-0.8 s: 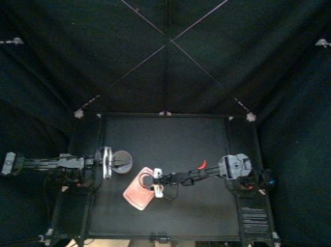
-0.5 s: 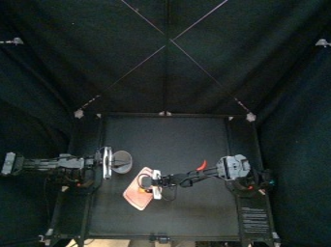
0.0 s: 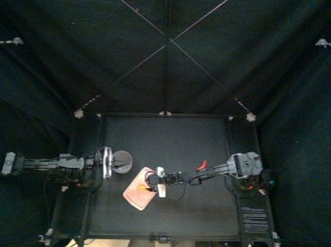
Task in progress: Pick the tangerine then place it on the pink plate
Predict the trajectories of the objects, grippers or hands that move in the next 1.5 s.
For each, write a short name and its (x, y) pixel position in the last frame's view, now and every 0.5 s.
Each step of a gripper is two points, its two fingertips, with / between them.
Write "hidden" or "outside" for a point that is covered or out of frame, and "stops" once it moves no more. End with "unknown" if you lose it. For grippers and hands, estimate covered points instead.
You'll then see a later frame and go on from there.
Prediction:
right gripper: (145, 179)/(145, 189) (162, 172)/(164, 180) (173, 162)/(173, 171) (175, 162)/(175, 171)

